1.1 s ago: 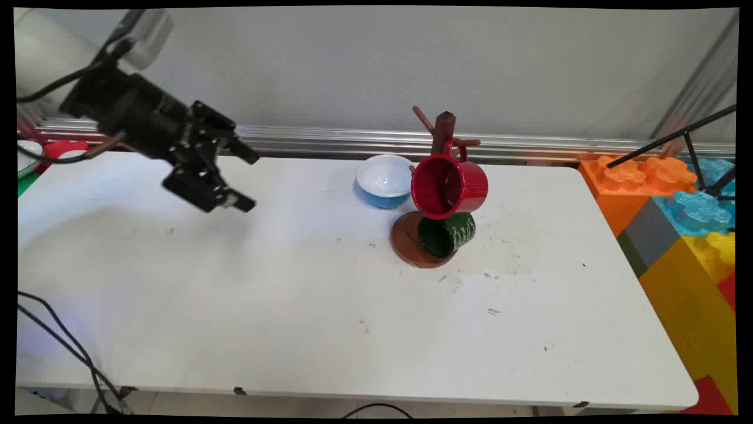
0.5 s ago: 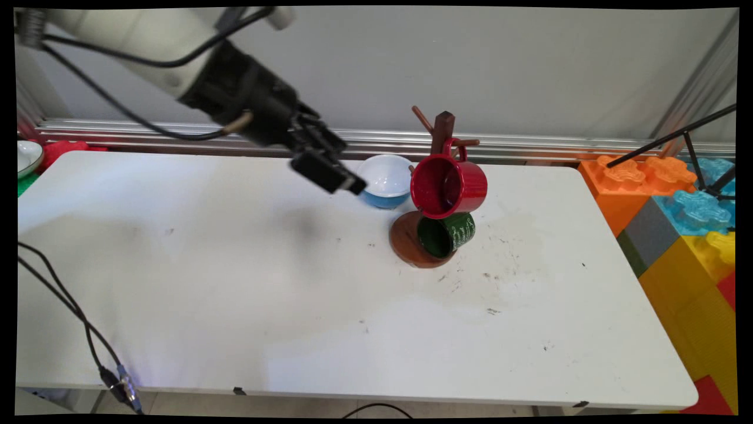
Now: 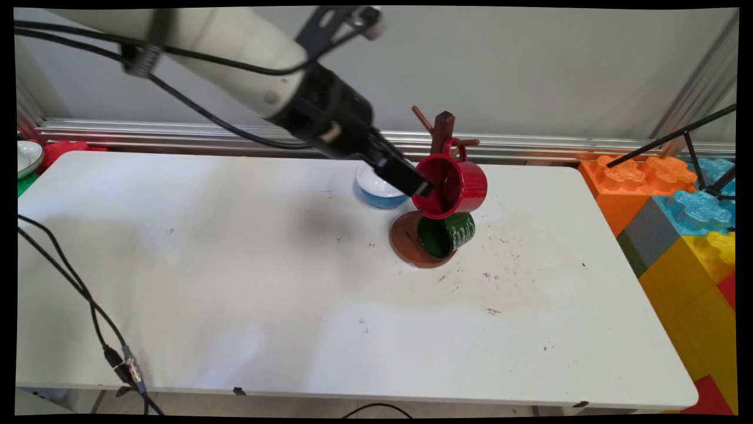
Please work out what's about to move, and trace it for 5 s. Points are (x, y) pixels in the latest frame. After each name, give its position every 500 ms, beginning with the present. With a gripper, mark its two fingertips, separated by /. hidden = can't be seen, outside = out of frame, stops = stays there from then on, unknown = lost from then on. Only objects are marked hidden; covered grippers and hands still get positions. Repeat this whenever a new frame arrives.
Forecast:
red mug: (449, 185) (449, 185) (449, 185) (449, 185) (450, 185) (458, 185) (467, 180) (477, 176) (471, 179) (431, 185) (367, 196)
robot gripper: (429, 192)/(407, 166) (471, 205)/(445, 178) (488, 213)/(459, 184) (490, 217)/(463, 189) (486, 214)/(465, 192) (484, 209)/(473, 196) (492, 205)/(482, 192) (499, 203)/(490, 190) (494, 208)/(484, 194) (447, 215)/(442, 200) (370, 228)/(372, 212)

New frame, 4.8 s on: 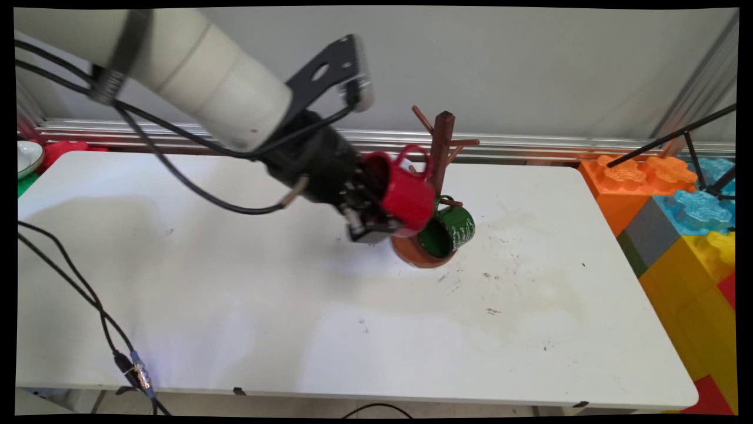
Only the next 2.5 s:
red mug: (394, 193) (329, 201) (311, 205) (318, 209) (326, 213) (333, 217)
robot gripper: (399, 226)/(401, 210) (329, 230)/(331, 216) (306, 232)/(309, 219) (313, 234)/(316, 221) (321, 236)/(323, 223) (328, 238)/(329, 225)

